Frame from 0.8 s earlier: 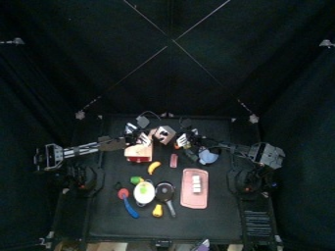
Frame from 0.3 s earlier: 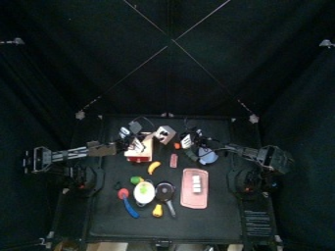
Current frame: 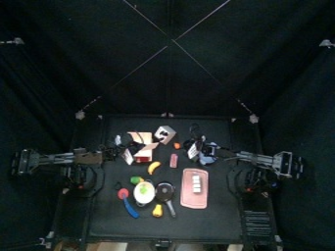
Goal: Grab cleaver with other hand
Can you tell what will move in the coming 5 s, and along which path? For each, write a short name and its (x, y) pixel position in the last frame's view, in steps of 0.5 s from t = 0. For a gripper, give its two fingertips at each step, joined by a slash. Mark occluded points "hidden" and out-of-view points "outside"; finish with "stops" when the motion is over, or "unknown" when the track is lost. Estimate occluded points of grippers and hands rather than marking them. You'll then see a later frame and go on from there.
wooden toy cleaver: (150, 147) (159, 165) (169, 174) (171, 171) (173, 169) (174, 166) (177, 167) (180, 167) (183, 168) (185, 170) (187, 172)
robot's left gripper: (141, 145)/(144, 150) (148, 159)/(149, 166) (159, 167)/(158, 174) (161, 162)/(161, 169) (161, 164)/(162, 170) (162, 164)/(162, 171) (164, 166)/(164, 172) (167, 166)/(167, 173) (169, 166)/(169, 173) (172, 168)/(172, 174) (173, 169)/(173, 175)
robot's right gripper: (180, 145)/(181, 144) (192, 161)/(192, 160) (197, 172)/(197, 171) (201, 173)/(201, 171) (202, 170)/(202, 169) (203, 170)/(203, 168) (203, 177)/(203, 172) (204, 177)/(204, 172) (206, 174)/(206, 169) (199, 176)/(199, 166) (204, 180)/(203, 169)

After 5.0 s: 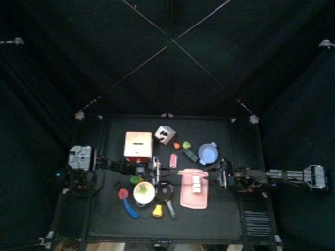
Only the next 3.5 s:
wooden toy cleaver: (187, 172) (189, 173) (190, 171) (191, 170) (191, 171) (192, 172) (192, 174) (193, 176)
robot's left gripper: (173, 169)/(173, 175) (177, 170)/(176, 176) (179, 169)/(179, 175) (179, 168)/(179, 175) (180, 169)/(180, 175) (181, 171)/(181, 177) (182, 173)/(181, 178) (182, 175)/(182, 181)
robot's right gripper: (204, 180)/(203, 169) (205, 177)/(205, 167) (202, 177)/(202, 168) (202, 175)/(202, 170) (202, 175)/(202, 172) (203, 177)/(202, 175) (203, 179)/(203, 177) (202, 180)/(202, 178)

